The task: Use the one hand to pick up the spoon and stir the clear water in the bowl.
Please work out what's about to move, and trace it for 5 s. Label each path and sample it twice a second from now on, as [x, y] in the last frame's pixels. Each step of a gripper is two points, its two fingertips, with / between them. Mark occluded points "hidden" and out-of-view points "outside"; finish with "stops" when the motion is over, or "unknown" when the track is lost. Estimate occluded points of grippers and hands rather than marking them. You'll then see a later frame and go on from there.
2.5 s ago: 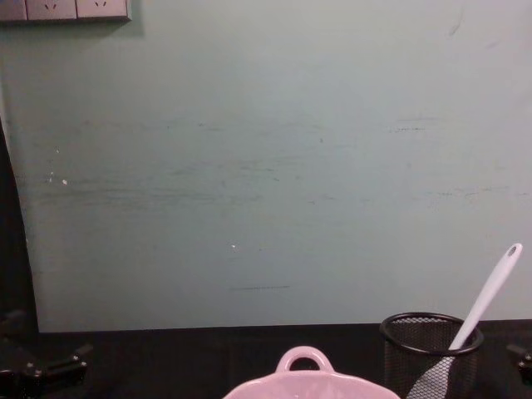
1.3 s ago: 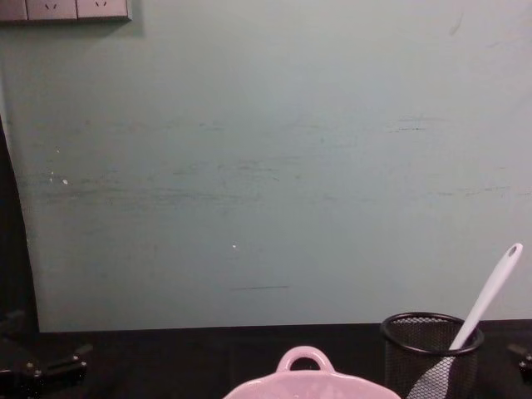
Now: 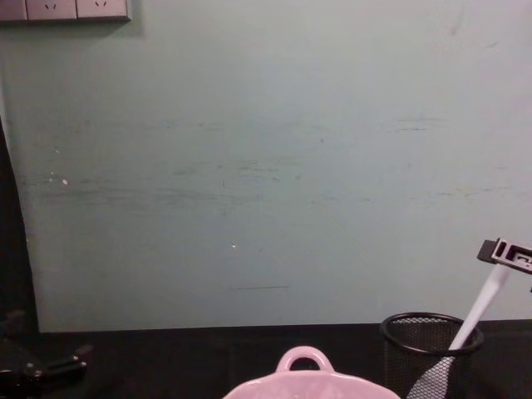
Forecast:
white spatula: [456, 352] [456, 352] [456, 352] [456, 352] [456, 351] [465, 292] [468, 169] [380, 195] [349, 265] [319, 335] [306, 374]
robot's right gripper: [486, 251]/outside [467, 255]/[518, 286] [467, 256]/[516, 285] [478, 262]/[505, 278] [492, 269]/[499, 273] [492, 210]/[500, 212] [492, 87]/[500, 87] [405, 96]/[413, 97] [353, 227]/[361, 223] [331, 286]/[338, 282] [280, 287]/[288, 283]

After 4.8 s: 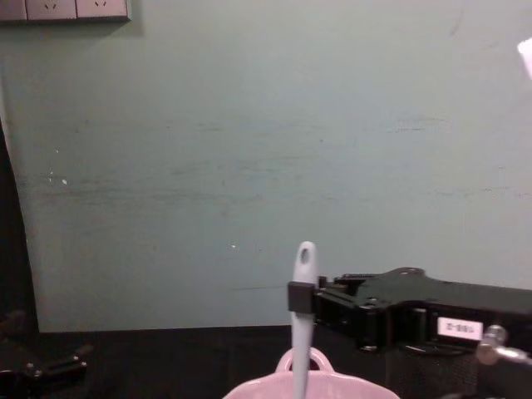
white spatula: [300, 377] [314, 368] [328, 359] [304, 371] [278, 369] [300, 358] [325, 360] [288, 368] [252, 362] [270, 366] [289, 371]
robot's right gripper: [297, 293]/[304, 289] [279, 270]/[287, 267] [324, 262]/[331, 258] [317, 279]/[325, 274] [265, 284]/[273, 279] [284, 261]/[292, 257] [339, 271]/[347, 267] [299, 274]/[307, 270] [257, 269]/[265, 265] [283, 261]/[291, 257] [323, 261]/[330, 257]

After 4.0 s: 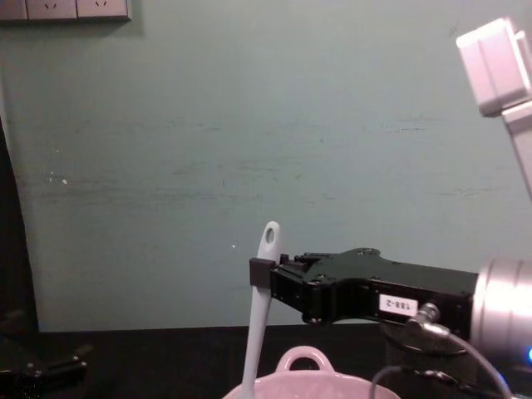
white spatula: [252, 362] [270, 366] [289, 371] [293, 372] [256, 358] [304, 347] [330, 363] [299, 374] [277, 369] [310, 360] [336, 364]
robot's right gripper: [257, 269]/[265, 265] [283, 261]/[291, 257] [323, 261]/[330, 257] [292, 283]/[300, 278] [250, 265]/[259, 261] [297, 254]/[305, 250] [333, 270]/[340, 265] [288, 285]/[297, 281] [266, 275]/[274, 272] [308, 264]/[317, 261] [339, 271]/[348, 267]

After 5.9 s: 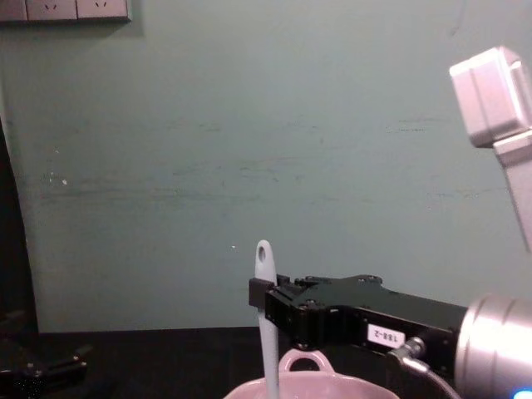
white spatula: [272, 380] [324, 364] [345, 367] [332, 376] [296, 375] [287, 368] [324, 356] [324, 354] [364, 279] [426, 218] [459, 221]
robot's right gripper: [257, 289]/[266, 285] [293, 274]/[302, 270] [327, 274]/[336, 271] [319, 278]/[329, 275] [286, 294]/[295, 290] [270, 266]/[279, 263] [315, 263]/[324, 259] [316, 256]/[326, 252] [369, 173]/[378, 172] [466, 106]/[476, 109] [494, 137]/[502, 141]

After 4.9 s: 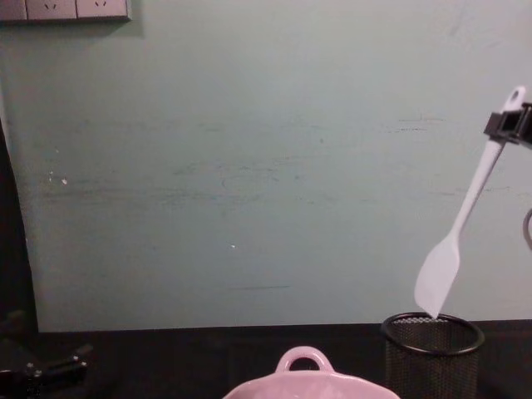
white spatula: [461, 210] [451, 265] [445, 302] [443, 325] [444, 333] [449, 345] stops
robot's right gripper: [495, 124]/[504, 128] [484, 184]/[492, 188] [478, 219]/[487, 223] [476, 241]/[485, 246] [475, 251]/[483, 255] [465, 245]/[490, 258] [451, 237]/[503, 264] [458, 231]/[523, 253] [518, 249]/outside outside outside

